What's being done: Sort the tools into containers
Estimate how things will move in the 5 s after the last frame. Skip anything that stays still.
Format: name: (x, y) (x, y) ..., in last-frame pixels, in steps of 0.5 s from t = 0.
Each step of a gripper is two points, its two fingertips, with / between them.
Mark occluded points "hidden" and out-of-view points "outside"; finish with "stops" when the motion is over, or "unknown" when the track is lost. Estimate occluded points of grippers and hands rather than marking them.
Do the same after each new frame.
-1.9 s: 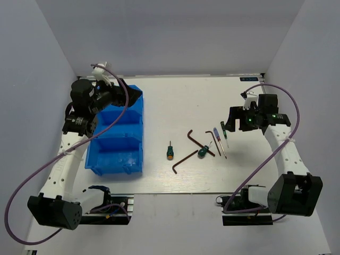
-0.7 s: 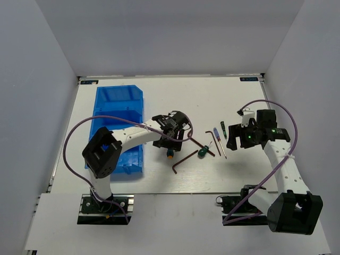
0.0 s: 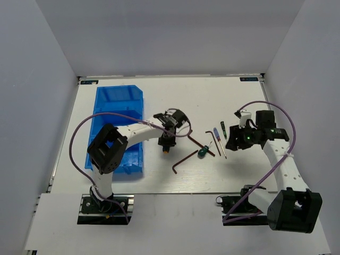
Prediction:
stubby green screwdriver with orange cap: (166, 146) (140, 107) hidden hidden hidden hidden hidden hidden hidden hidden hidden
stubby green screwdriver: (204, 150) (204, 150) (204, 150) (204, 150) (204, 150) (204, 150) hidden (143, 92) (139, 94) hidden (130, 106)
robot's left gripper: (164, 144)/(168, 145) (134, 89)/(138, 87) (123, 98)/(133, 94) (129, 97)/(142, 95) (130, 117)/(144, 116) (137, 120)/(150, 121) (139, 116)/(152, 118) (132, 108)/(146, 110) (132, 110)/(146, 112) (132, 111)/(145, 112) (149, 121)/(149, 121)
robot's right gripper: (226, 146)/(234, 144) (219, 143)/(219, 143) (210, 146)/(220, 142) (198, 147)/(209, 147) (196, 150)/(208, 151) (199, 152)/(205, 153) (186, 133)/(192, 132) (148, 102)/(151, 100) (132, 94)/(135, 91) (128, 102)/(134, 96) (157, 82)/(157, 82)

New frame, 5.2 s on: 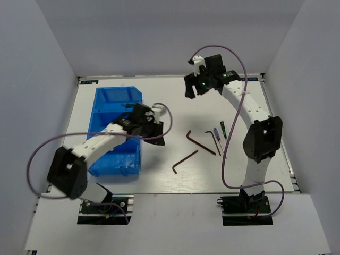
long brown hex key: (184, 161) (184, 161) (182, 162) (170, 152) (141, 125) (121, 122) (114, 131) stops
thick brown hex key: (200, 143) (200, 143) (200, 143) (200, 143) (200, 143) (200, 143) (199, 143) (188, 135) (155, 112) (120, 117) (120, 126)
robot's left gripper: (161, 143)/(165, 144) (181, 155)/(189, 162) (186, 156)/(186, 156) (174, 148)/(175, 148) (134, 113)/(134, 113) (110, 113)/(117, 110) (105, 109)/(116, 103) (105, 109)/(116, 104) (110, 109)/(121, 106) (104, 114)/(115, 111) (121, 117)/(122, 117)
robot's right gripper: (185, 96)/(196, 90) (215, 127)/(218, 126) (219, 127)/(221, 127) (215, 140)/(222, 138) (207, 144)/(211, 140) (205, 152)/(210, 143) (200, 147)/(204, 140) (193, 146)/(193, 145) (154, 116)/(154, 116) (118, 117)/(118, 116) (137, 109)/(137, 109)

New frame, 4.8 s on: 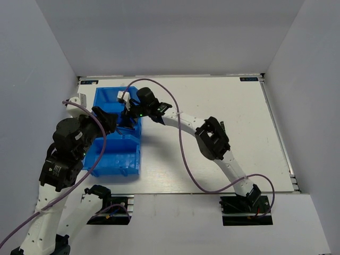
small brown hex key: hidden (216, 142) (216, 142) (216, 142) (217, 142) (214, 144) (174, 121) hidden hidden hidden hidden
robot's left gripper: (106, 116)/(117, 114) (140, 123)/(140, 123) (149, 124)/(157, 124) (151, 125)/(159, 125) (151, 127)/(160, 127) (148, 123)/(157, 123) (144, 111)/(153, 112) (138, 113)/(147, 114) (139, 114)/(146, 115) (170, 123)/(170, 123) (182, 135)/(195, 137)
robot's right gripper: (119, 124)/(121, 117) (182, 104)/(183, 104) (207, 141)/(211, 138) (212, 139)/(217, 136) (215, 140)/(218, 138) (216, 140)/(216, 140) (174, 117)/(174, 117) (122, 103)/(122, 103) (126, 118)/(127, 115) (203, 101)/(207, 99) (221, 130)/(229, 126)

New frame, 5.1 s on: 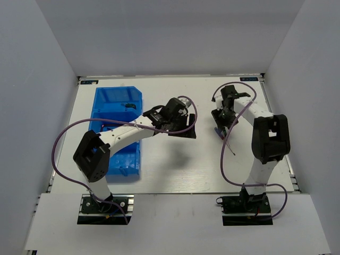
thin black-and-green screwdriver: (225, 133) (225, 133) (225, 133) (225, 133) (227, 133) hidden hidden (116, 156) (112, 164) (110, 161) (109, 161)
robot's left gripper: (183, 136)/(195, 137) (185, 137)/(197, 139) (186, 136)/(198, 138) (185, 136)/(198, 138) (179, 120)/(192, 124) (165, 110)/(178, 116) (149, 110)/(162, 115) (149, 112)/(163, 117) (176, 115)/(176, 115) (208, 119)/(217, 118) (210, 128)/(224, 126)
robot's right gripper: (220, 131)/(228, 128) (218, 129)/(226, 126) (219, 124)/(225, 123) (220, 126)/(225, 125) (219, 123)/(220, 123) (156, 115)/(156, 114) (114, 127)/(114, 126) (115, 140)/(114, 137) (150, 102)/(150, 102) (241, 123)/(242, 123) (238, 135)/(239, 135)

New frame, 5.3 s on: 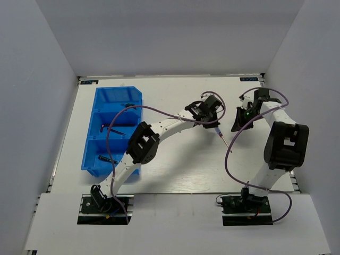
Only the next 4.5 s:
blue-handled screwdriver: (223, 137) (220, 138) (218, 138) (217, 138) (217, 139) (217, 139) hidden hidden hidden (122, 158)
robot's left gripper: (217, 126)/(217, 126) (200, 130)/(213, 128) (192, 139)/(206, 135) (205, 137)/(216, 140) (209, 138)/(218, 143) (212, 143)/(214, 145) (179, 135)/(182, 135) (127, 149)/(128, 147) (119, 162)/(125, 148) (139, 136)/(150, 124)
robot's right gripper: (232, 131)/(232, 131) (219, 130)/(219, 130) (216, 131)/(216, 131) (228, 123)/(231, 123) (243, 126)/(246, 127) (241, 128)/(244, 129) (239, 128)/(244, 130) (236, 132)/(241, 134) (231, 134)/(238, 136) (226, 135)/(239, 137)

